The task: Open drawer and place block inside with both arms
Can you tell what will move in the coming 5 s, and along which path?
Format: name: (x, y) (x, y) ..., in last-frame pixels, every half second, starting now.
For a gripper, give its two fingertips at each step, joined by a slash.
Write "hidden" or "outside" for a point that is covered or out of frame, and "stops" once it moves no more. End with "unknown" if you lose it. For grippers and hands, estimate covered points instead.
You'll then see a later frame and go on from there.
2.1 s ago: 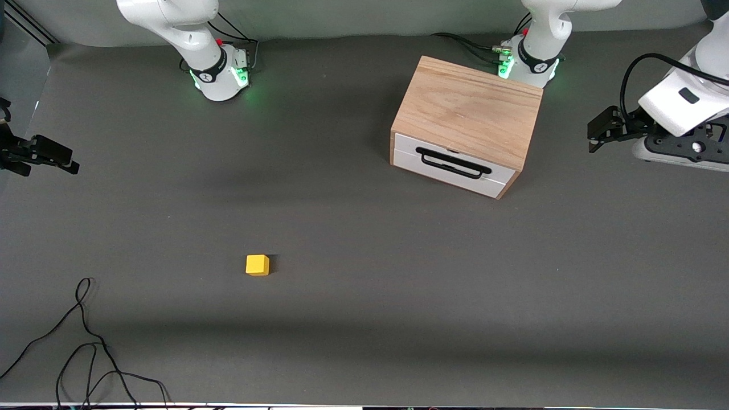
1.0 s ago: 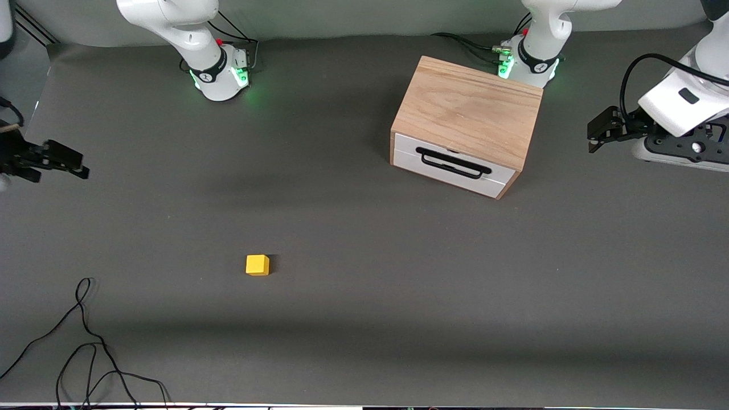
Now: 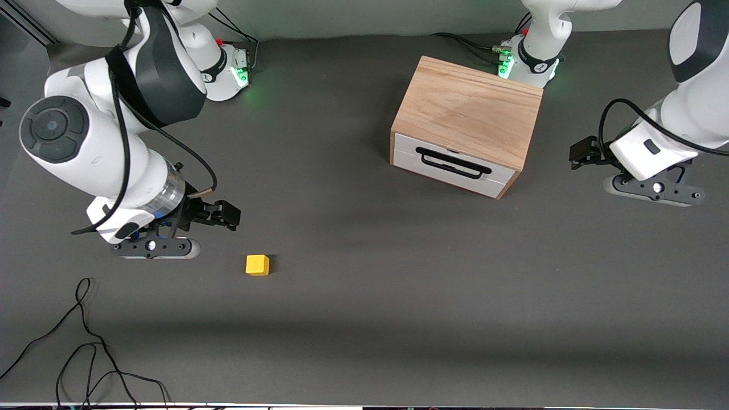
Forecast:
yellow block: (257, 265) (257, 265) (257, 265) (257, 265) (257, 265) (257, 265) (238, 254) (213, 239) (187, 224) (126, 196) (103, 180)
white-fronted wooden drawer: (462, 138) (462, 138) (462, 138) (462, 138) (462, 138) (462, 138) (462, 138) (462, 138) (462, 138) (461, 142) (457, 154)
robot's left gripper: (576, 165)/(622, 173) (565, 182)/(610, 187) (514, 191)/(549, 172) (485, 195)/(514, 167) (462, 214)/(486, 187) (443, 206)/(467, 182) (447, 195)/(468, 168) (448, 190)/(468, 164) (445, 198)/(463, 171) (444, 204)/(461, 177) (440, 223)/(457, 195)
robot's right gripper: (189, 226)/(232, 227) (191, 252)/(230, 252) (214, 262)/(248, 262) (231, 265)/(262, 266) (238, 269)/(268, 270) (242, 269)/(269, 269) (247, 270)/(264, 271) (227, 265)/(246, 266) (186, 235)/(208, 236) (115, 200)/(139, 201) (91, 185)/(115, 185)

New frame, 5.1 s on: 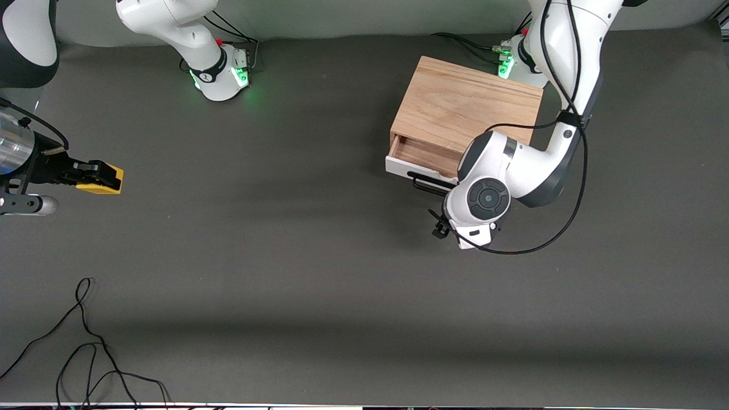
yellow block: (101, 179) (107, 179) (113, 182) (120, 185) (161, 181) (254, 171) (328, 169) (383, 172) (405, 174) (411, 174) (412, 175)
white-fronted wooden drawer: (457, 156) (454, 166) (452, 174) stops
robot's left gripper: (440, 225)/(456, 197) (437, 237)/(453, 209) (433, 255)/(450, 227) (438, 260)/(457, 228) (488, 194)/(521, 166) (552, 164)/(601, 154) (563, 202)/(614, 207) (569, 204)/(620, 210) (578, 193)/(631, 198) (578, 181)/(631, 186) (582, 182)/(635, 187)
robot's right gripper: (92, 185)/(117, 185) (99, 185)/(123, 185) (103, 187)/(127, 187) (109, 192)/(133, 192) (149, 188)/(172, 188) (247, 172)/(270, 174) (337, 176)/(359, 180) (384, 177)/(403, 184) (398, 166)/(416, 173) (400, 171)/(417, 179) (400, 177)/(418, 185)

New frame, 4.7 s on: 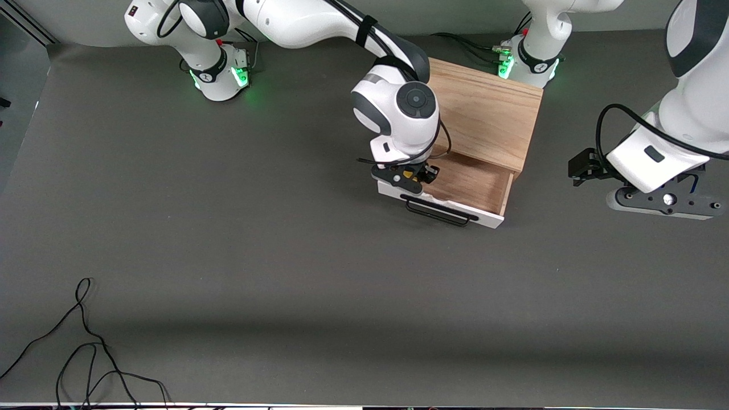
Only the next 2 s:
robot's left gripper: (578, 181)/(631, 186) (595, 184)/(650, 190) (596, 176)/(649, 182) (595, 177)/(647, 183) (596, 166)/(647, 172)
robot's right gripper: (400, 174)/(418, 182) (399, 176)/(420, 185) (394, 160)/(425, 173) (320, 145)/(358, 162) (150, 162)/(191, 167)

